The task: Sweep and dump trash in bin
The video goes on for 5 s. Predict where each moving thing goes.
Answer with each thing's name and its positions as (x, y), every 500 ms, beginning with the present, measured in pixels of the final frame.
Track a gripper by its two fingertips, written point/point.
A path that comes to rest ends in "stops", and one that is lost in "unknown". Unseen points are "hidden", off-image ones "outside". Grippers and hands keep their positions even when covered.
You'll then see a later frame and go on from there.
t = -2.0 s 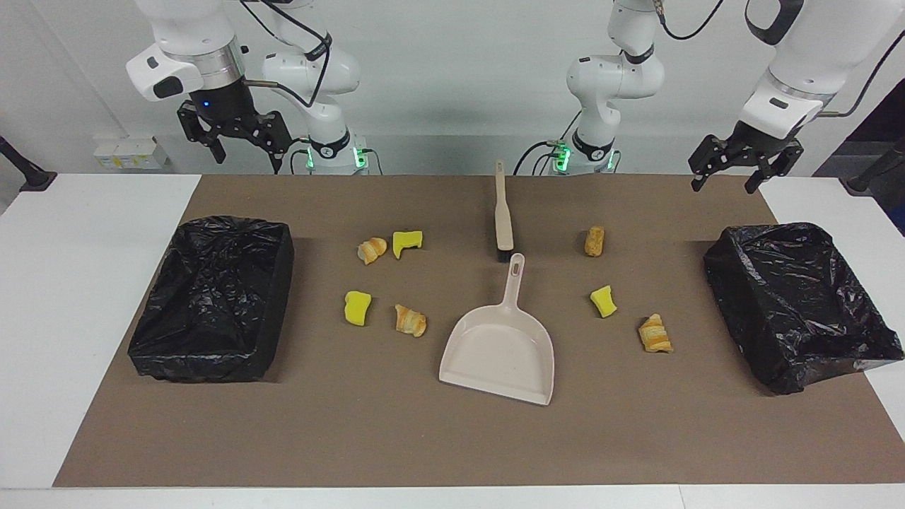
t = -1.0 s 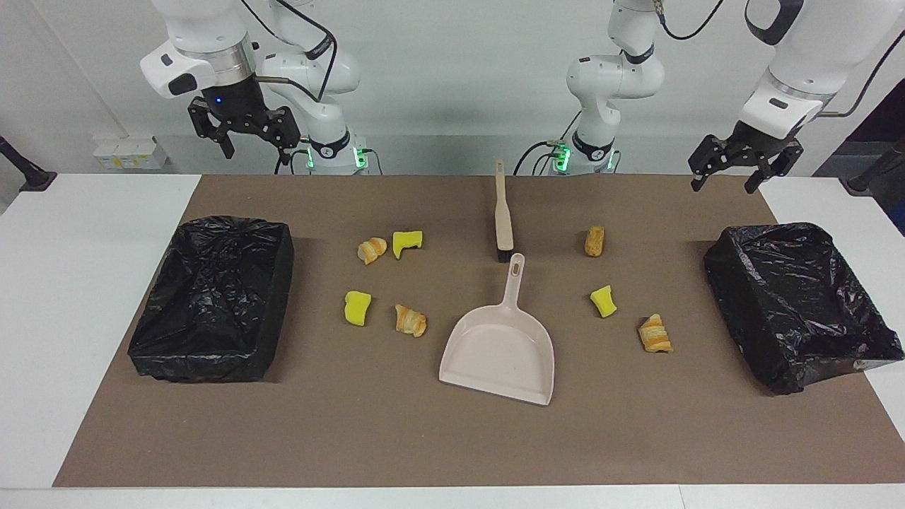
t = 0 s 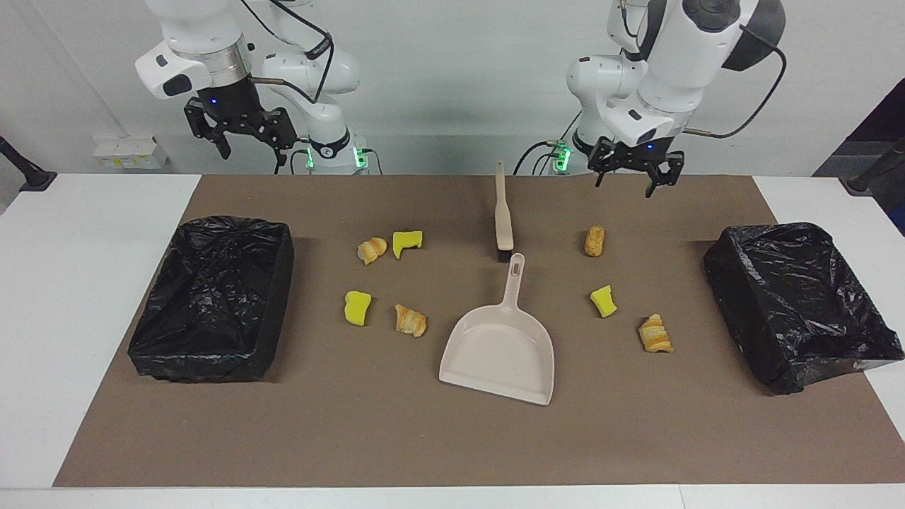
beige dustpan: (499, 344) (499, 344) (499, 344) (499, 344) (499, 344) (499, 344) (499, 344) (503, 343) (512, 341) (527, 325) (530, 309)
beige hand brush: (503, 216) (503, 216) (503, 216) (503, 216) (502, 216) (501, 215) (530, 213) (566, 218) (599, 233) (650, 266) (671, 297)
robot's left gripper: (603, 184)/(649, 193) (545, 185)/(586, 194) (505, 186)/(540, 192) (488, 190)/(520, 195) (487, 193)/(512, 197) (495, 195)/(504, 197) (521, 183)/(531, 184) (556, 185)/(566, 185) (584, 200)/(594, 200) (647, 232)/(658, 233) (673, 275)/(684, 276)
robot's right gripper: (229, 155)/(281, 162) (247, 167)/(299, 173) (339, 222)/(387, 228) (428, 259)/(473, 266) (501, 284)/(543, 289) (503, 278)/(543, 283) (496, 281)/(533, 287) (504, 281)/(518, 283) (503, 275)/(517, 276) (494, 260)/(508, 257) (473, 259)/(482, 251)

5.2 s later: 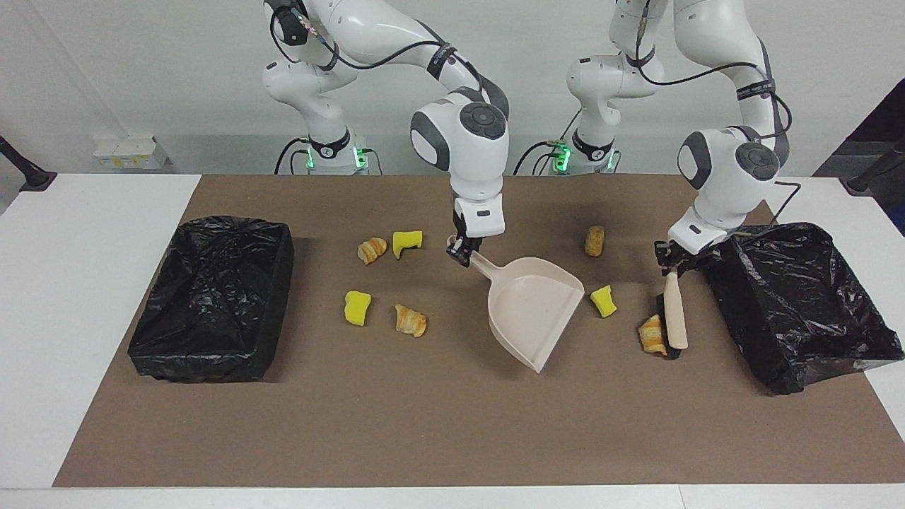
beige dustpan: (529, 305) (514, 292) (502, 291) stops
beige hand brush: (672, 307) (631, 287) (592, 280) (547, 273) (527, 259) (575, 240) (600, 215) (598, 208) (583, 224) (557, 250) (531, 261)
brown bread roll: (594, 240) (594, 240) (594, 240) (594, 240) (594, 240) (594, 240) (594, 240) (591, 243) (581, 255) (546, 278) (496, 283)
yellow sponge piece: (604, 300) (594, 294) (567, 297) (525, 295) (496, 286) (519, 281) (522, 284) (522, 284) (522, 284) (514, 288) (493, 301)
striped croissant piece: (653, 335) (605, 325) (570, 326) (555, 332) stops
robot's left gripper: (666, 274)/(677, 275) (630, 254)/(641, 256) (593, 248)/(603, 250) (544, 245)/(554, 248) (521, 227)/(530, 230) (569, 211)/(579, 211) (577, 190)/(585, 186) (568, 182)/(575, 176) (556, 206)/(563, 201) (539, 231)/(548, 229) (529, 230)/(538, 233)
robot's right gripper: (464, 265)/(472, 256) (452, 268)/(456, 257) (439, 273)/(441, 262) (437, 279)/(439, 268) stops

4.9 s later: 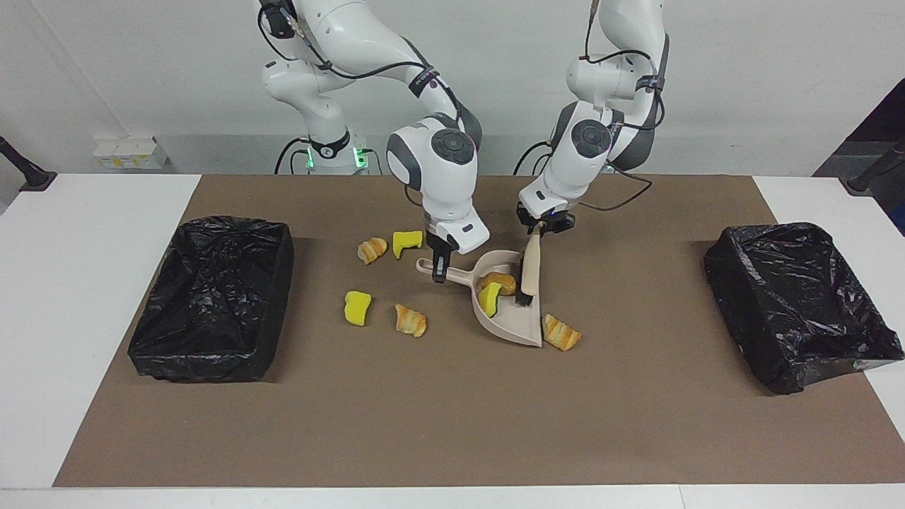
beige dustpan: (502, 294) (501, 296) (500, 302) (502, 305) (494, 305) (486, 307) (443, 297) (357, 283) (264, 275) (226, 262) (194, 252)
beige hand brush: (530, 262) (549, 269) (590, 299) (575, 306) (546, 280) (549, 276) (584, 271) (546, 239) (524, 214) (516, 210) (515, 209)
brown bread roll: (498, 283) (493, 284) (494, 290) (496, 294) (492, 285) (481, 287) (438, 277) (353, 262) (265, 253) (226, 240) (197, 229)
yellow sponge piece: (489, 298) (500, 307) (500, 312) (502, 316) (502, 312) (493, 314) (452, 304) (365, 290) (271, 283) (228, 271) (199, 262)
striped croissant piece: (561, 334) (561, 334) (558, 333) (551, 328) (516, 293) (506, 290) (465, 279) (382, 261) (296, 253) (257, 243) (228, 236)
robot's left gripper: (530, 233)/(539, 236) (552, 236)/(562, 238) (597, 276)/(608, 279) (582, 277)/(592, 281) (552, 250)/(561, 255) (549, 245)/(558, 249) (588, 241)/(598, 244) (539, 207)/(549, 207) (514, 186)/(523, 186) (505, 190)/(517, 189) (501, 196)/(535, 192)
robot's right gripper: (439, 282)/(441, 271) (437, 283)/(438, 273) (438, 290)/(441, 279) (438, 295)/(441, 284) (431, 298)/(433, 286) (420, 302)/(421, 290) (375, 302)/(376, 290) (280, 290)/(283, 277) (178, 280)/(184, 268) (133, 256)/(140, 243) (94, 236)/(101, 223)

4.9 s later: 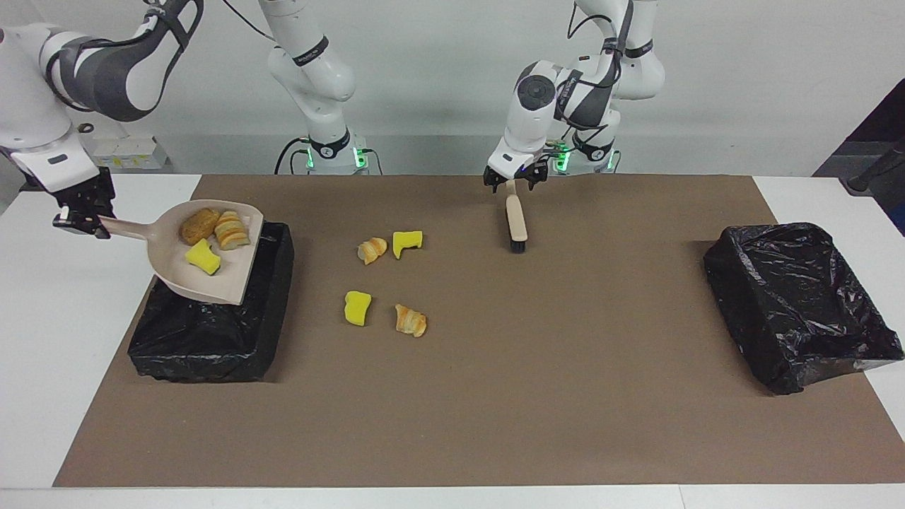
beige dustpan: (199, 247) (182, 263) (180, 263) (174, 257) (161, 247) (214, 264) (300, 299) (384, 321) (439, 328) (510, 336) (534, 331)
brown bread roll: (199, 225) (201, 243) (233, 259) (245, 264) (246, 264) hidden (246, 264) stops
yellow sponge piece: (202, 257) (194, 275) (208, 284) (215, 285) (209, 295) hidden (202, 301) stops
striped croissant piece: (231, 230) (229, 252) (256, 266) (264, 270) (264, 270) hidden (264, 270) stops
robot's left gripper: (495, 192)/(528, 189) (558, 221)/(593, 218) (643, 252)/(685, 253) (692, 232)/(738, 233) (702, 194)/(748, 193) (689, 188)/(736, 188) stops
robot's right gripper: (103, 237)/(110, 224) (97, 241)/(104, 228) (109, 236)/(116, 223) (100, 218)/(107, 205) (95, 204)/(101, 189) (138, 198)/(146, 186) (233, 226)/(247, 219) (351, 236)/(367, 233) (421, 249)/(437, 248) (498, 265)/(513, 264) (514, 263)/(527, 262)

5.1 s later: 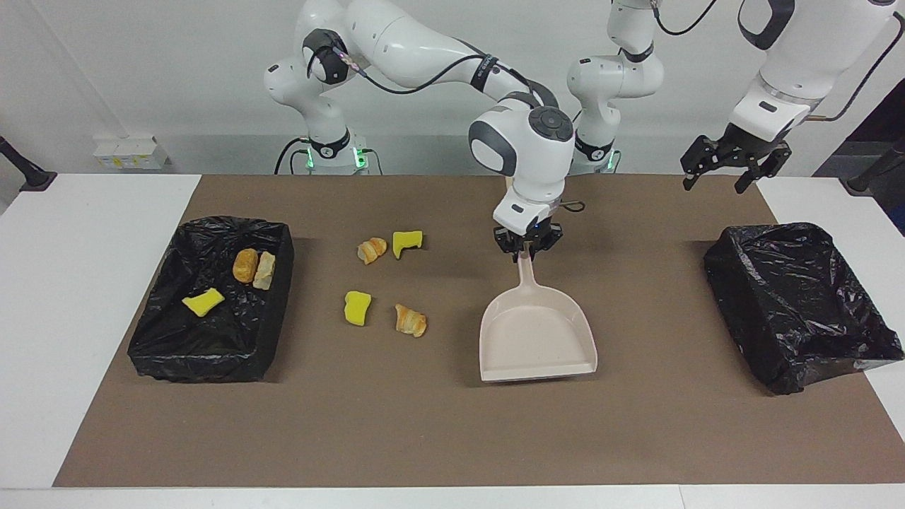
beige dustpan: (536, 329) (544, 321) (542, 332) (540, 335) (539, 336) (539, 336) (539, 336) (539, 336) (539, 335) (552, 345) (597, 358)
robot's left gripper: (690, 186)/(738, 188) (690, 186)/(738, 188) (692, 186)/(740, 188) (691, 201)/(739, 203) (675, 245)/(722, 248) (613, 274)/(657, 279) (529, 270)/(569, 271) (511, 270)/(548, 269) (523, 273)/(536, 272) (540, 276)/(553, 276) (613, 289)/(628, 294)
robot's right gripper: (516, 261)/(529, 260) (523, 257)/(536, 256) (525, 267)/(538, 266) (521, 271)/(536, 271) (505, 270)/(539, 269) (439, 247)/(484, 251) (344, 213)/(391, 221) (291, 159)/(340, 167) (260, 151)/(310, 159) (260, 156)/(310, 163) (281, 156)/(332, 162)

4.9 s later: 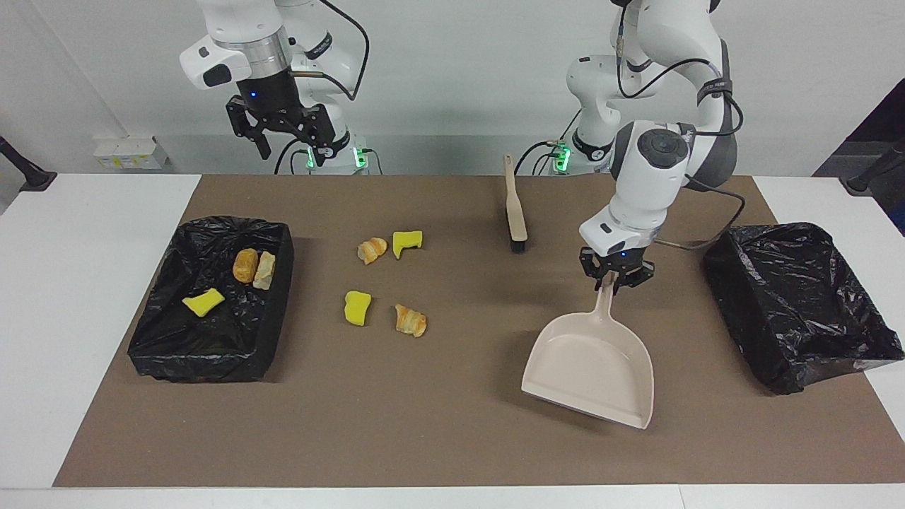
beige dustpan: (591, 362) (615, 345) (624, 309) (617, 293) (613, 288) (611, 286) (611, 287) (593, 301) (549, 299) (516, 290) (503, 278)
beige hand brush: (515, 209) (515, 209) (515, 209) (515, 209) (515, 209) (515, 209) (512, 209) (467, 208) (401, 208) (367, 213) (388, 223)
small croissant piece: (372, 250) (372, 250) (372, 250) (372, 250) (372, 250) (372, 250) (372, 250) (372, 250) (372, 250) (375, 250) (391, 253)
robot's left gripper: (601, 288)/(615, 292) (653, 286)/(665, 294) (694, 278)/(701, 289) (688, 279)/(691, 291) (682, 277)/(685, 288) (680, 275)/(684, 286) (679, 274)/(683, 286) (660, 280)/(666, 291) (608, 278)/(613, 289) (576, 261)/(581, 271) (564, 247)/(569, 257)
robot's right gripper: (270, 156)/(320, 163) (349, 148)/(396, 149) (442, 142)/(480, 145) (484, 163)/(517, 166) (493, 178)/(523, 178) (498, 178)/(521, 177) (506, 180)/(515, 179) (471, 174)/(481, 175) (392, 166)/(400, 170) (376, 180)/(383, 185) (410, 188)/(417, 192)

